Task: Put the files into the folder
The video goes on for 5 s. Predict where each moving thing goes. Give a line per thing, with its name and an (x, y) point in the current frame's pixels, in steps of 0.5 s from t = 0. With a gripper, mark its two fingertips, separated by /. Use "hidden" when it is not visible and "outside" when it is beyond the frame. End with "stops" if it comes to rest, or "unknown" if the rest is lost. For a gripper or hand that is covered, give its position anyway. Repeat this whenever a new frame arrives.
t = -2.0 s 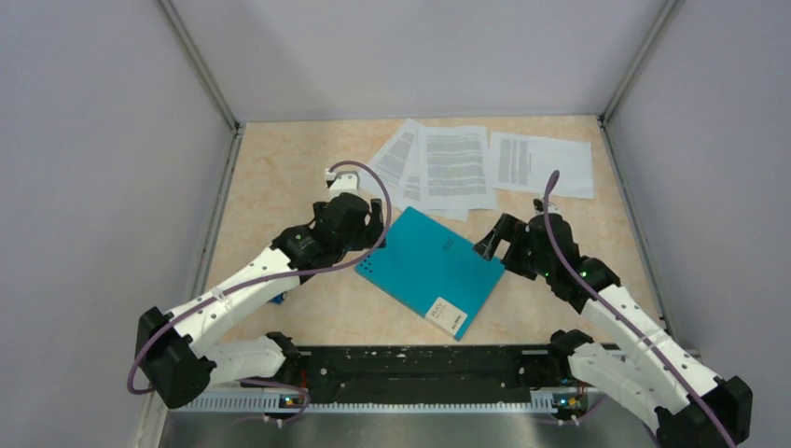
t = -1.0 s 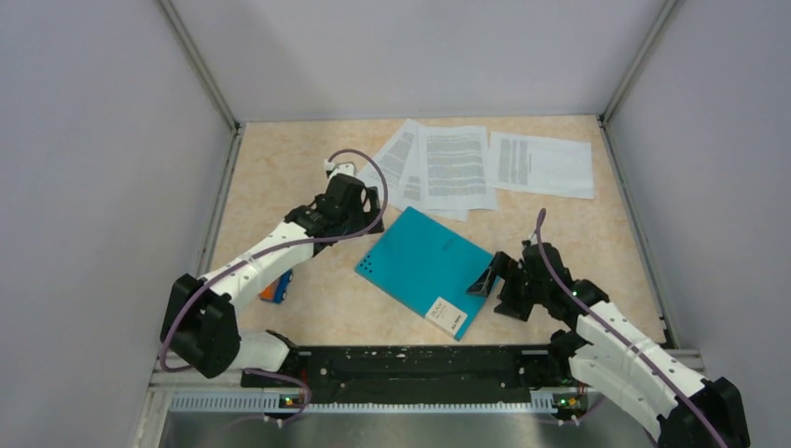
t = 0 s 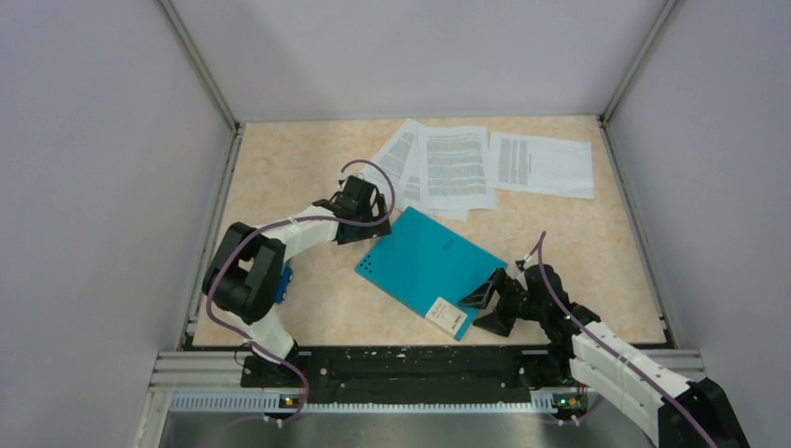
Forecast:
teal folder with black interior: (430, 271) (430, 271) (428, 264) (429, 261) (430, 260) (431, 255) (424, 257) (410, 264) (402, 274) (406, 279) (416, 282)
robot's left gripper: (356, 238)/(387, 231) (358, 240)/(389, 233) (363, 239)/(393, 231) (370, 240)/(398, 230) (368, 239)/(396, 228) (348, 206)/(376, 186) (355, 206)/(378, 176) (338, 237)/(357, 208) (331, 256)/(340, 244) (336, 264)/(336, 264) (347, 257)/(347, 257)
robot's right gripper: (459, 301)/(473, 320) (460, 295)/(470, 313) (463, 277)/(470, 291) (466, 274)/(471, 280) (466, 281)/(466, 281) (468, 270)/(468, 270) (449, 282)/(449, 282) (421, 309)/(422, 308) (411, 319)/(413, 316) (398, 370)/(420, 329) (411, 321)/(443, 291)

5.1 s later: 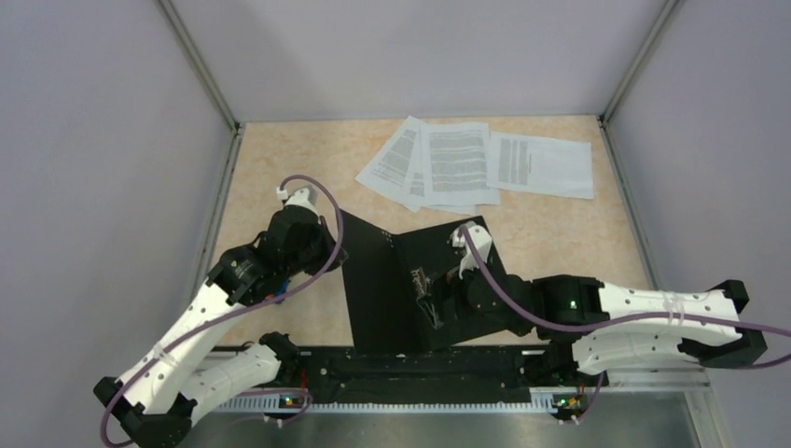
printed white sheet: (459, 163) (459, 163) (459, 163) (459, 163) (459, 163) (459, 163) (452, 163) (448, 164) (445, 166) (438, 165) (432, 165)
robot's left gripper: (345, 254)/(345, 254) (344, 235)/(344, 235) (316, 238)/(335, 231) (306, 195)/(339, 183) (337, 141)/(365, 132) (358, 156)/(382, 146) (377, 166)/(399, 156) (382, 185)/(404, 174) (374, 175)/(398, 166) (381, 167)/(403, 157) (382, 176)/(400, 167)
robot's right gripper: (418, 298)/(454, 275) (437, 262)/(475, 254) (451, 248)/(488, 245) (469, 214)/(502, 223) (475, 174)/(502, 187) (475, 175)/(503, 187) (460, 178)/(488, 187) (442, 184)/(470, 191) (452, 173)/(480, 182) (441, 172)/(469, 177) (431, 181)/(460, 182)

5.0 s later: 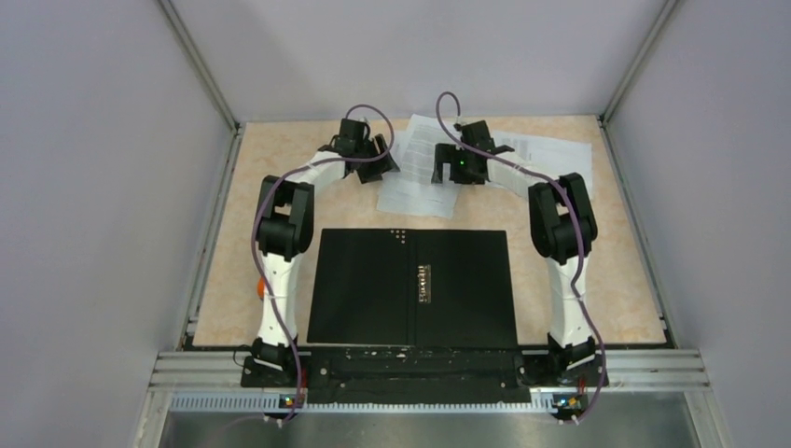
printed white sheet: (431, 165) (431, 165) (429, 165) (418, 169) (409, 174) (410, 174) (411, 173) (411, 169) (407, 166) (402, 150) (398, 121)
printed white sheet: (428, 167) (428, 167) (426, 167) (417, 170) (409, 174) (410, 174) (411, 173) (411, 170) (407, 167) (402, 152) (398, 122)
printed white sheet: (420, 172) (420, 172) (419, 172) (415, 173) (408, 174) (408, 175) (409, 175) (410, 172) (406, 168) (402, 153) (398, 123)
robot's left gripper: (382, 178)/(399, 170) (372, 182)/(393, 173) (366, 173)/(388, 163) (371, 170)/(391, 159) (369, 178)/(389, 167) (367, 182)/(388, 173) (377, 185)/(397, 176) (384, 187)/(402, 178) (382, 187)/(399, 176) (365, 159)/(383, 146) (371, 142)/(379, 130)
robot's right gripper: (432, 183)/(460, 184) (446, 164)/(474, 173) (444, 137)/(469, 148) (428, 142)/(454, 149) (423, 155)/(450, 160) (427, 176)/(455, 182) (409, 178)/(435, 187) (399, 175)/(421, 187) (403, 174)/(410, 179) (400, 158)/(402, 160) (404, 131)/(405, 132)

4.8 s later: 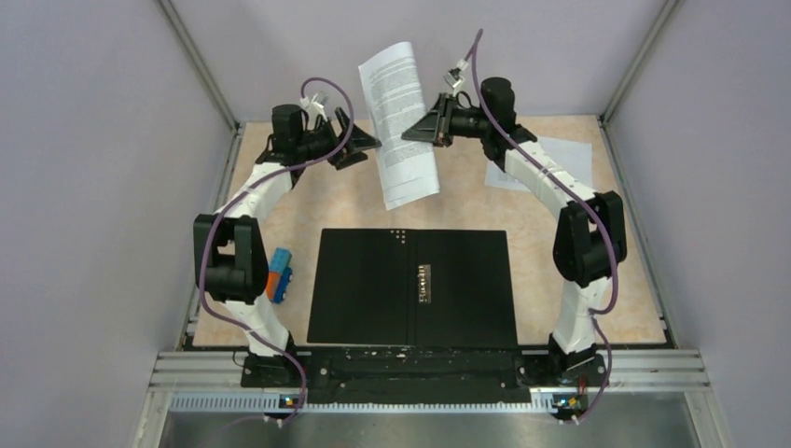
printed white sheet: (399, 125) (397, 113) (397, 111) (397, 111) (400, 105) (402, 107) (422, 111) (430, 124) (446, 130) (448, 124) (443, 154)
printed white sheet: (399, 126) (397, 114) (397, 113) (397, 113) (400, 108) (401, 110) (419, 114) (428, 127) (444, 132) (446, 126) (442, 155)
printed white sheet: (399, 127) (397, 115) (396, 115) (395, 115) (397, 112) (399, 114) (416, 119) (424, 130) (441, 133) (442, 130) (440, 158)
robot's left gripper: (367, 156)/(380, 142) (376, 123)/(378, 116) (380, 118)/(379, 114) (375, 117)/(376, 112) (374, 109)/(375, 107) (383, 108)/(384, 108) (398, 116)/(398, 116) (393, 148)/(393, 148) (382, 139)/(382, 139) (389, 126)/(389, 126) (402, 162)/(402, 162)
robot's right gripper: (402, 137)/(403, 138) (406, 127)/(407, 128) (409, 128)/(410, 129) (411, 127)/(411, 127) (413, 122)/(414, 123) (415, 125)/(416, 125) (433, 127)/(448, 118) (455, 144)/(464, 115) (468, 165)/(463, 120) (464, 140)/(463, 133) (458, 148)/(458, 148)

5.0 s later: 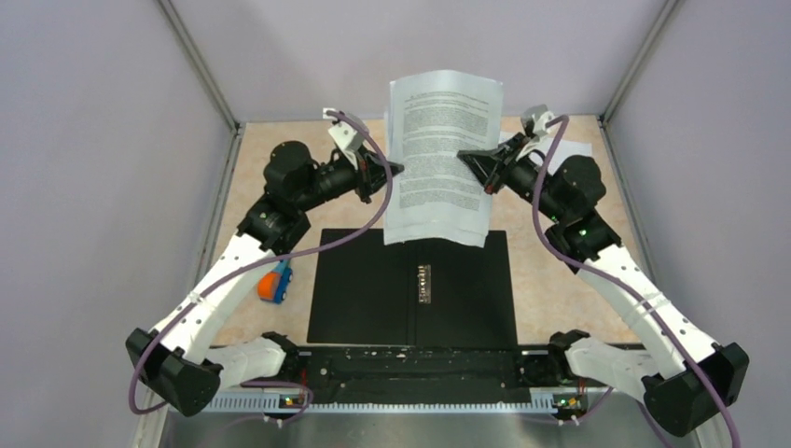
printed white sheet: (442, 157) (449, 182) (445, 185) (439, 193) (435, 174) (436, 136) (438, 132) (438, 139) (438, 138) (444, 161) (464, 230)
printed white sheet: (441, 158) (449, 182) (445, 185) (440, 190) (436, 170) (436, 132) (438, 130) (438, 138) (438, 137) (444, 161) (464, 230)
printed white sheet: (440, 161) (447, 183) (444, 186) (439, 188) (436, 167) (436, 129) (438, 128) (438, 138) (438, 137) (444, 161) (464, 230)
robot's left gripper: (403, 165)/(403, 165) (416, 184)/(416, 184) (417, 191)/(417, 191) (410, 191)/(417, 197) (414, 195)/(414, 195) (397, 145)/(397, 145) (401, 138)/(401, 138) (400, 143)/(400, 143) (399, 142)/(399, 142) (403, 141)/(403, 141) (441, 217)/(441, 217)
robot's right gripper: (459, 150)/(460, 150) (466, 178)/(469, 176) (459, 177)/(469, 173) (454, 184)/(464, 180) (453, 188)/(464, 183) (468, 150)/(498, 131) (463, 148)/(484, 113) (463, 152)/(475, 130) (459, 157)/(463, 145) (463, 141)/(463, 141) (482, 223)/(483, 223)

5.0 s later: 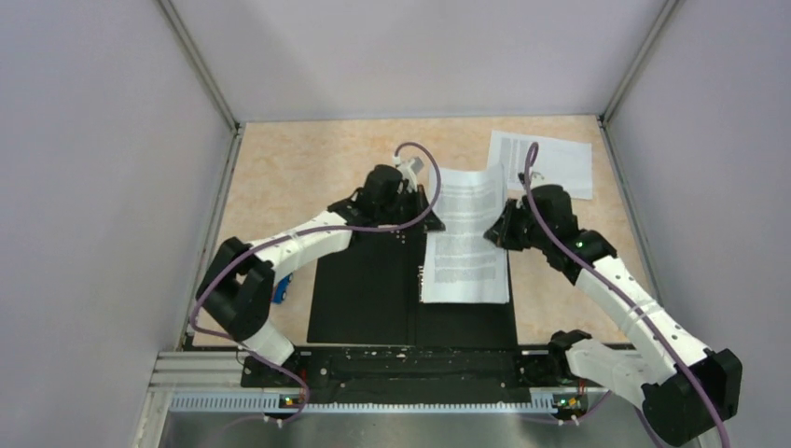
printed white sheet: (466, 235) (473, 262) (478, 267) stops
printed white sheet: (466, 235) (473, 262) (478, 267) stops
printed white sheet: (466, 235) (473, 262) (478, 267) stops
robot's left gripper: (444, 226)/(444, 226) (447, 253)/(450, 252) (438, 256)/(441, 256) (412, 240)/(416, 239) (396, 243)/(401, 242) (352, 253)/(379, 244) (327, 291)/(356, 275) stops
robot's right gripper: (485, 234)/(486, 234) (496, 261)/(496, 262) (503, 264)/(504, 264) (494, 264)/(495, 264) (485, 259)/(513, 259) (464, 254)/(487, 252) (419, 294)/(428, 291) (418, 294)/(422, 293) stops

